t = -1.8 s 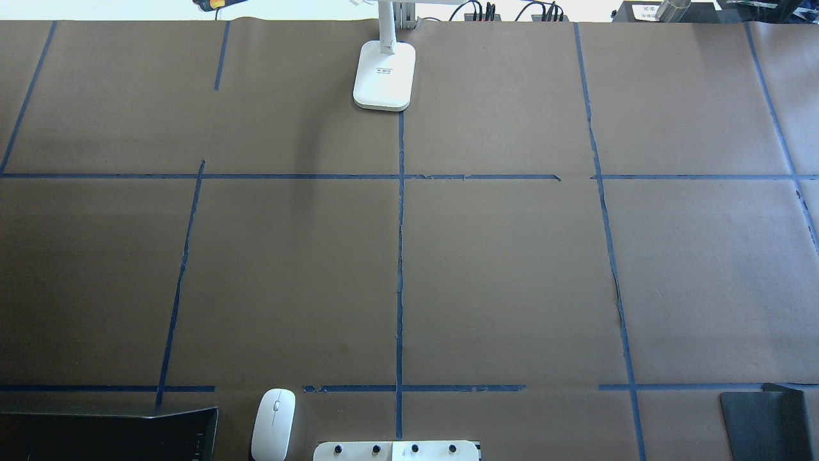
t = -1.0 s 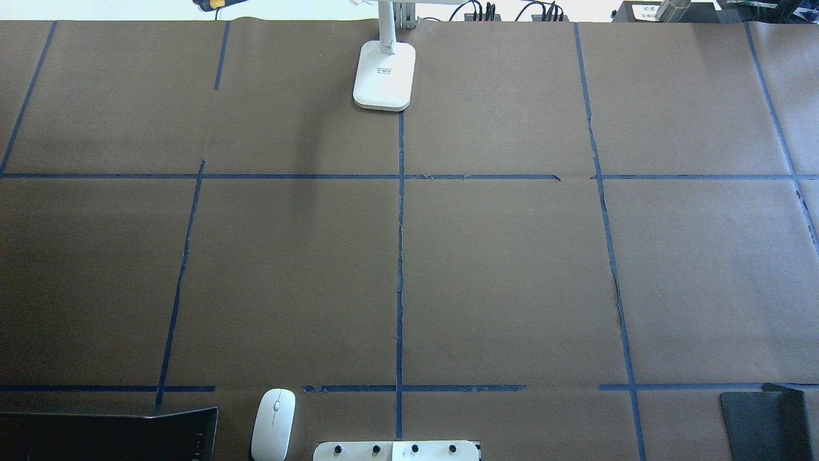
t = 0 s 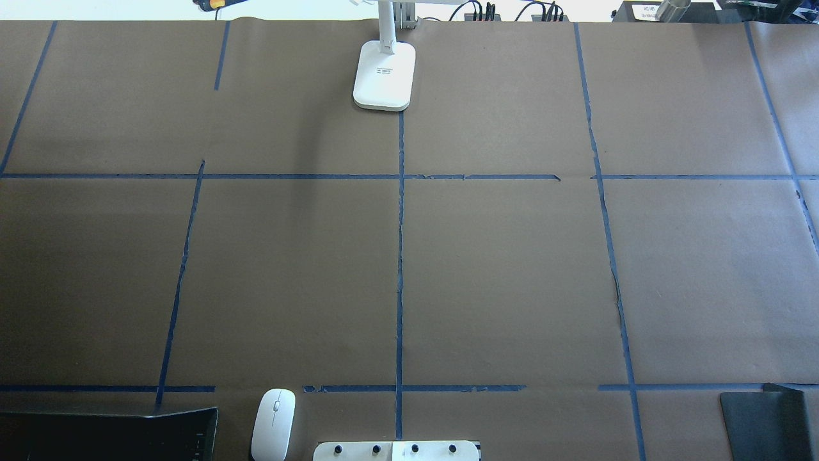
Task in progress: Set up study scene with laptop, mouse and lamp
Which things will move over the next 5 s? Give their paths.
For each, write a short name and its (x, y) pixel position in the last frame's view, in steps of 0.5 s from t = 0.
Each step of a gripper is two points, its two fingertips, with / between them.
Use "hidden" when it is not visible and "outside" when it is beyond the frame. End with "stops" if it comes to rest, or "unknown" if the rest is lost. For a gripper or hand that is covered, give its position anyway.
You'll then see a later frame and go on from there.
grey laptop: (109, 439) (109, 439) (109, 439) (109, 439) (109, 439) (109, 439) (115, 429) (119, 414) (119, 398) (158, 340) (212, 262)
robot's left gripper: outside outside/(4, 222) (42, 233)/(47, 281) (67, 320)/(53, 384) (83, 373)/(59, 442) (79, 385)/(57, 447) (74, 392)/(64, 421) (60, 362)/(59, 365) (56, 331)/(55, 335) (104, 265)/(103, 268) (197, 182)/(197, 185)

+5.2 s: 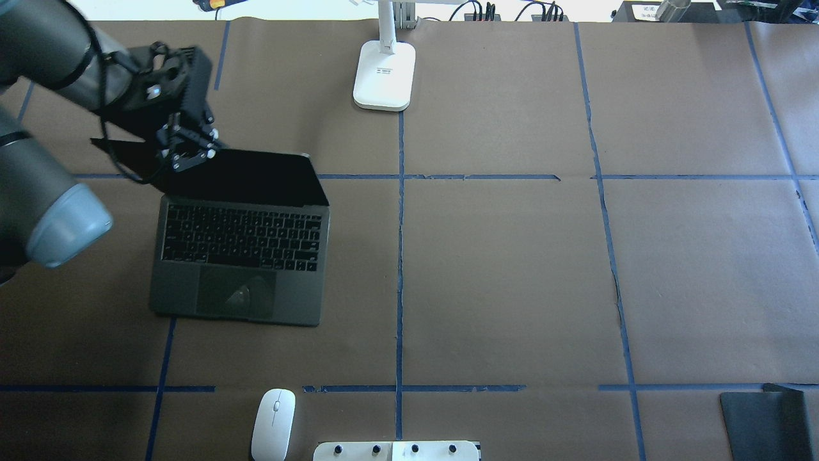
grey laptop: (232, 233) (280, 168) (301, 146) stops
robot's left gripper: (226, 155)/(225, 158) (285, 97)/(285, 100) (310, 77)/(310, 79) (314, 65)/(314, 84) (281, 46)/(283, 96) (187, 96)/(194, 150) (49, 165)/(79, 206) outside outside outside outside
robot's right gripper: outside outside outside outside outside outside outside outside (781, 333)/outside (796, 378)/outside (794, 405)/outside

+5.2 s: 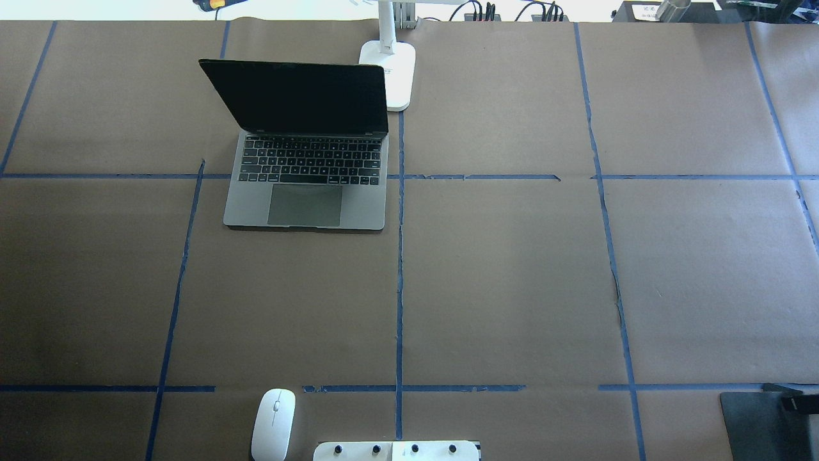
dark mouse pad: (767, 426) (766, 427) (763, 429) (750, 426) (695, 388) (614, 330) (521, 262) (448, 225) (448, 213) (448, 201) (448, 193)
robot's right gripper: (788, 410)/outside (779, 414)/(815, 409) (787, 413)/(790, 412) (774, 405)/(774, 405) (725, 361)/(725, 361) (645, 294)/(645, 294) (548, 231)/(548, 231) (479, 193)/(480, 193) (467, 168)/(467, 168) (473, 162)/(476, 164) (483, 158)/(518, 165)

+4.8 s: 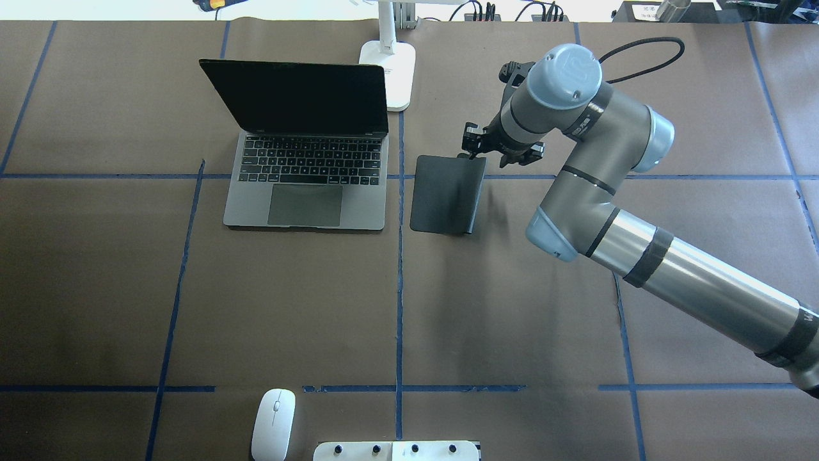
white computer mouse: (273, 425) (273, 425) (273, 425) (273, 425) (273, 425) (273, 425) (273, 425) (273, 425) (275, 424) (293, 405) (341, 348)
robot's left gripper: outside outside/(36, 230) (73, 264)/(123, 275) (142, 336)/(196, 342) (217, 414)/(270, 418) (251, 426)/(305, 428) (248, 421)/(301, 423) (251, 423)/(300, 426) (258, 423)/(292, 424) (269, 407)/(304, 408) (321, 347)/(356, 347)
robot's right gripper: (476, 160)/(499, 167) (521, 157)/(569, 158) (655, 171)/(705, 159) outside outside outside outside outside outside outside outside

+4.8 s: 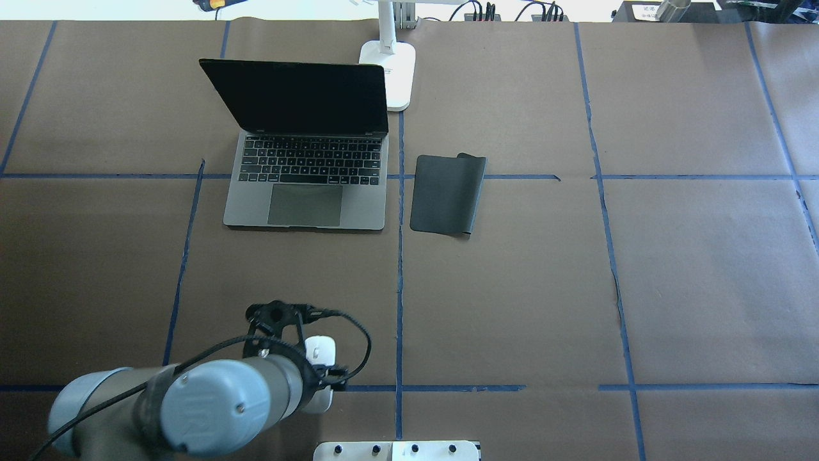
white computer mouse: (317, 374) (388, 295) (449, 225) (464, 194) (460, 189) stops
robot's left gripper: (299, 371)/(334, 372) (371, 293)/(405, 290) (435, 221)/(467, 217) (450, 190)/(480, 185) (438, 177)/(484, 172) (404, 189)/(451, 184) (305, 220)/(356, 223) (169, 215)/(219, 233) outside/(35, 208) outside outside

